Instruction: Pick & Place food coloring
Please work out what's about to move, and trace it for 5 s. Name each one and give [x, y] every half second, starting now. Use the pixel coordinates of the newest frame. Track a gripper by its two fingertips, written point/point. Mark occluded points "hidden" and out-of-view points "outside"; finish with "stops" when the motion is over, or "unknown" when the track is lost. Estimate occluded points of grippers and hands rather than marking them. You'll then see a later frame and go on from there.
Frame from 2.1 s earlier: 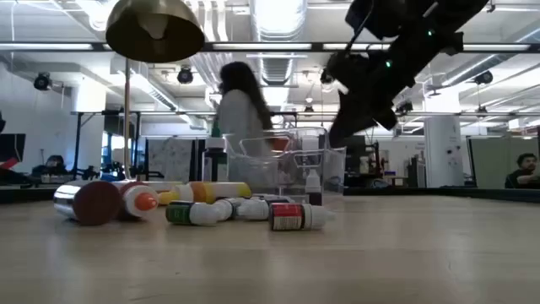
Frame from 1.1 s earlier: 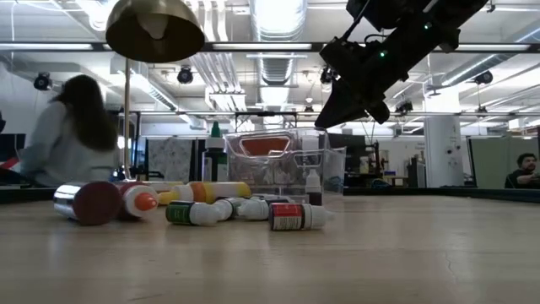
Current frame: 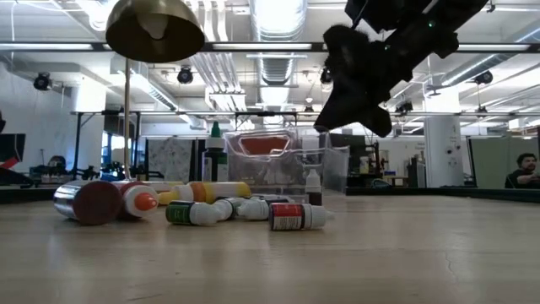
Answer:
clear plastic bin: [288, 165] [312, 163] [314, 163] [313, 163] [300, 163] [281, 165] stops
large dark red food coloring bottle: [86, 202] [68, 203] [78, 203] stops
robot's right gripper: [316, 128]/[317, 129] [300, 80]/[300, 81] [288, 29]/[290, 34] [422, 116]/[429, 126] [356, 168]/[369, 173] [348, 139]/[355, 147] [359, 175]/[358, 183] [316, 200]/[317, 201] [364, 182]/[360, 181] [386, 184]/[387, 183] [392, 160]/[397, 161]

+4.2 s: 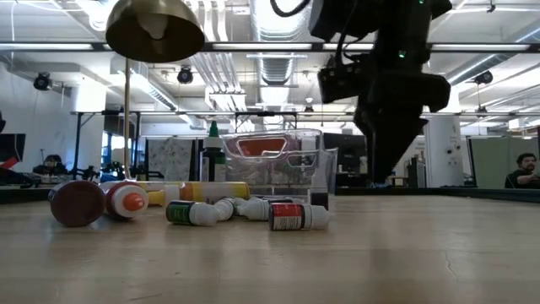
robot's left gripper: outside outside outside outside [149, 87]/[149, 81] [180, 121]/[181, 114] [200, 130]/[203, 125] [213, 136]/[218, 136] [206, 133]/[212, 132] [200, 141]/[205, 140] [201, 141]/[209, 140]
robot's right gripper: [378, 182]/[373, 179] [383, 176]/[386, 176] [402, 162]/[407, 163] [403, 156]/[409, 156] [397, 143]/[405, 143] [428, 131]/[439, 130] [430, 138]/[436, 132] [427, 140]/[433, 133] [425, 139]/[430, 132] stops

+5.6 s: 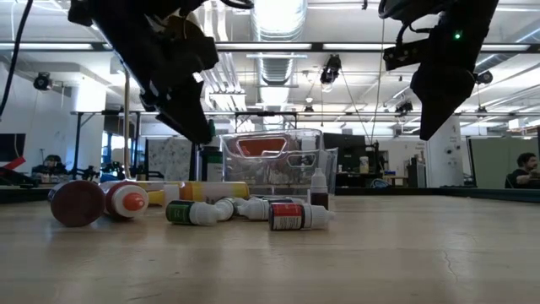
large green food coloring bottle: [211, 163] [211, 164] [214, 165] [218, 147] [247, 86] [263, 138] [278, 189] [278, 189] [278, 189] [277, 189] [275, 183]
robot's left gripper: [205, 143]/[212, 143] [215, 139]/[221, 138] [216, 150]/[220, 150] [222, 124]/[225, 123] [247, 74]/[253, 71] [239, 124]/[245, 122] [235, 133]/[242, 130] [284, 108]/[291, 104] [298, 168]/[304, 167] [289, 192]/[295, 193] [289, 198]/[293, 199]
robot's right gripper: [424, 139]/[428, 130] [423, 139]/[427, 130] [422, 139]/[426, 131] [420, 137]/[424, 130] [406, 112]/[415, 110] [408, 115]/[417, 113] [410, 121]/[420, 118] [413, 124]/[424, 122] [415, 126]/[427, 125] [417, 128]/[429, 126] [422, 133]/[432, 131]

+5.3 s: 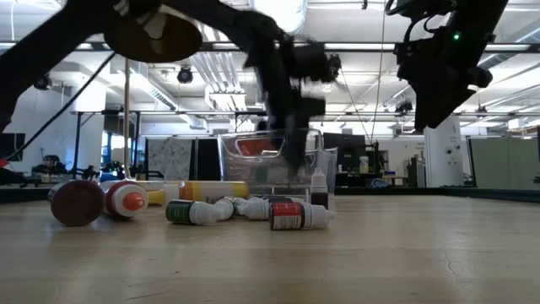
clear plastic bin: [278, 164] [278, 164] [278, 164] [272, 164] [266, 163] stops
large green food coloring bottle: [274, 173] [262, 159] [249, 146] [241, 146] [246, 142] [259, 143] [260, 155] [252, 167] [252, 167] [248, 169] [248, 169]
robot's left gripper: [298, 162]/[302, 162] [308, 89]/[314, 86] [259, 110]/[266, 107] [244, 134]/[251, 132] [255, 125]/[262, 122] [258, 127]/[265, 124] [253, 136]/[259, 135] [251, 150]/[258, 150] [250, 151]/[258, 151] [245, 148]/[255, 147] [226, 119]/[238, 119]
robot's right gripper: [418, 130]/[430, 127] [415, 113]/[430, 113] [415, 115]/[429, 115] [416, 118]/[430, 117] [416, 121]/[429, 119] [416, 122]/[430, 120] [416, 122]/[430, 121] [416, 122]/[430, 121] [417, 122]/[431, 121] stops

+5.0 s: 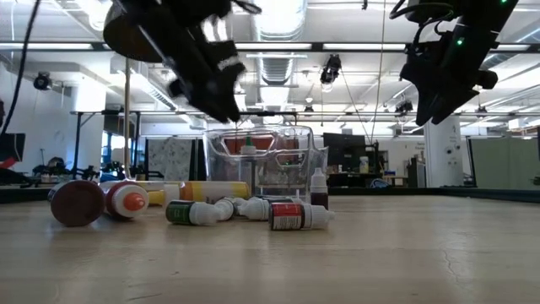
amber-yellow food coloring bottle: [140, 191] [140, 191] [140, 191] [139, 191] [117, 167] [81, 128] [60, 104] hidden hidden hidden hidden
robot's left gripper: [226, 119]/[238, 119] [149, 137]/[153, 132] [116, 182]/[121, 182] [121, 192]/[127, 192] [130, 201]/[135, 201] [116, 134]/[119, 134] outside outside outside outside [74, 115]/[60, 108]
robot's right gripper: [419, 125]/[433, 124] [419, 126]/[433, 124] [417, 125]/[431, 124] [417, 125]/[431, 124] [417, 125]/[431, 124] [416, 125]/[431, 124] [417, 130]/[434, 131] stops

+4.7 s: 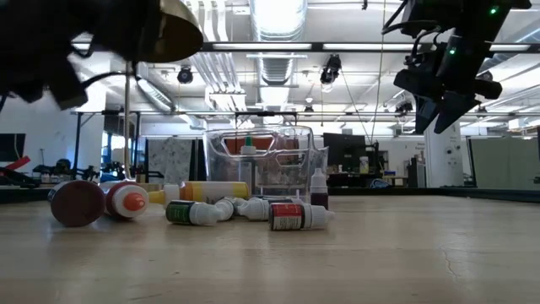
large dark red food coloring bottle: [76, 203] [76, 203] [76, 203] [72, 203] [77, 202] [77, 169] [72, 115] [42, 101] [8, 118] hidden hidden
robot's left gripper: outside [139, 112]/[119, 110] [151, 156]/[121, 161] [90, 187]/[51, 189] [79, 202]/[39, 205] [50, 195]/[29, 195] [57, 90]/[52, 79] outside outside outside outside
robot's right gripper: [419, 134]/[435, 133] [419, 134]/[434, 133] [425, 138]/[439, 138] [424, 138]/[438, 138] [423, 137]/[437, 137] [422, 137]/[437, 137] [418, 136]/[434, 137] [423, 138]/[440, 141] [423, 139]/[439, 141] [432, 142]/[448, 145] [456, 161]/[472, 163]

